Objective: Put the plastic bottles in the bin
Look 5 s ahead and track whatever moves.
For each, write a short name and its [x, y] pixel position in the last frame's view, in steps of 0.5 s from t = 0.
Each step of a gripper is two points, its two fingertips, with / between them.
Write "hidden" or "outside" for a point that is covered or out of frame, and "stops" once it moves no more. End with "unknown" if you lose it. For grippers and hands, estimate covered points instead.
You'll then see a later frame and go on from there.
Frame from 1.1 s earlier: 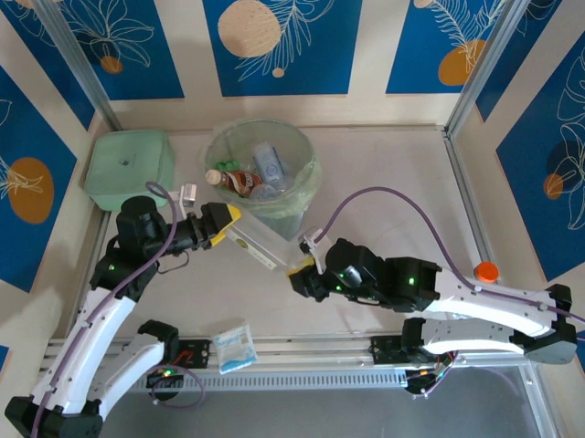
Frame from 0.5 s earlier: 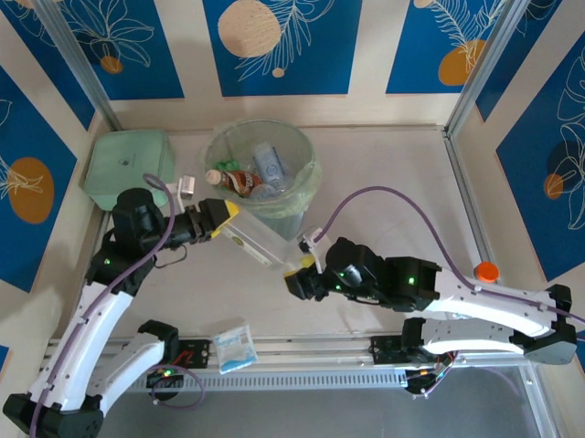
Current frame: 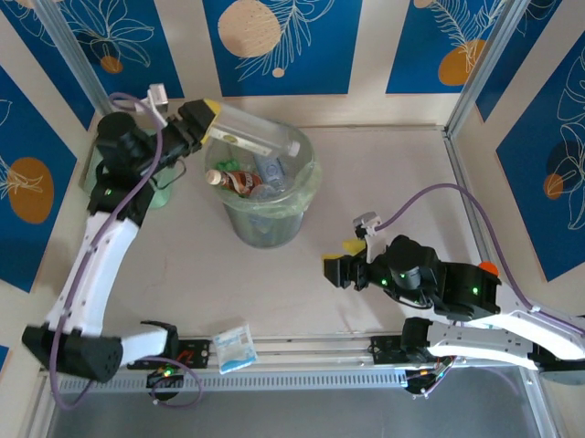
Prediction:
clear bottle with white label: [251, 132] [253, 109] [253, 128] [254, 143] [255, 140] [256, 140] [259, 144] [263, 151] [266, 153] stops
brown bottle with cream cap: [236, 182] [236, 182] [234, 186] [232, 190] [233, 193] [233, 193] [234, 192] [236, 193] stops
bluish clear bottle: [269, 166] [269, 167] [265, 173] [262, 177] [262, 176] [262, 176] [264, 177] [268, 179] stops
green bottle: [230, 171] [230, 171] [226, 176] [222, 181] [222, 181] [222, 181] [224, 179] [228, 179] stops
robot's left gripper: [213, 118]/[217, 106] [219, 101]/[226, 88] [220, 117]/[230, 107] [223, 132]/[238, 118] [195, 104]/[214, 90] [229, 96]/[232, 92] [234, 110]/[236, 108] [233, 119]/[234, 118] [234, 122]/[236, 120] [233, 122]/[239, 116] [213, 116]/[224, 106]
robot's right gripper: [323, 256]/[344, 244] [322, 263]/[342, 250] [328, 261]/[346, 249] [326, 261]/[345, 249] [326, 261]/[345, 249] [327, 259]/[342, 248] [333, 248]/[349, 240] [324, 211]/[342, 206] [253, 144]/[270, 142] [242, 130]/[252, 129] [241, 136]/[249, 135]

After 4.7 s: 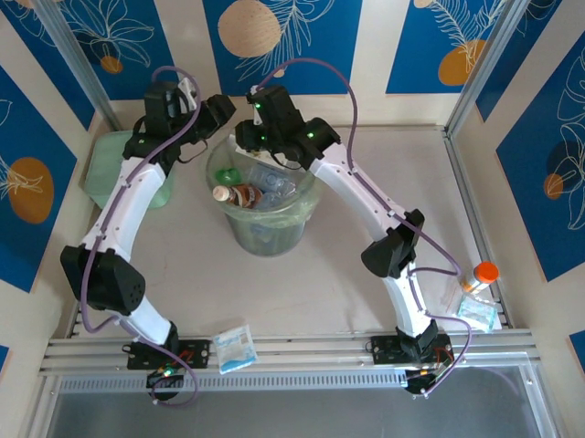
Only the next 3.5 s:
robot's left gripper: [224, 116]/[234, 107] [199, 127]/[211, 118] [188, 169]/[202, 159] [155, 189]/[185, 174] [128, 233]/[163, 218] [135, 227]/[169, 216] [156, 219]/[188, 214] [165, 212]/[197, 210]
robot's right gripper: [242, 135]/[251, 134] [242, 137]/[250, 136] [244, 134]/[256, 132] [267, 143]/[285, 139] [362, 205]/[389, 208] [391, 228]/[420, 234] [380, 210]/[411, 213] [370, 206]/[399, 205]

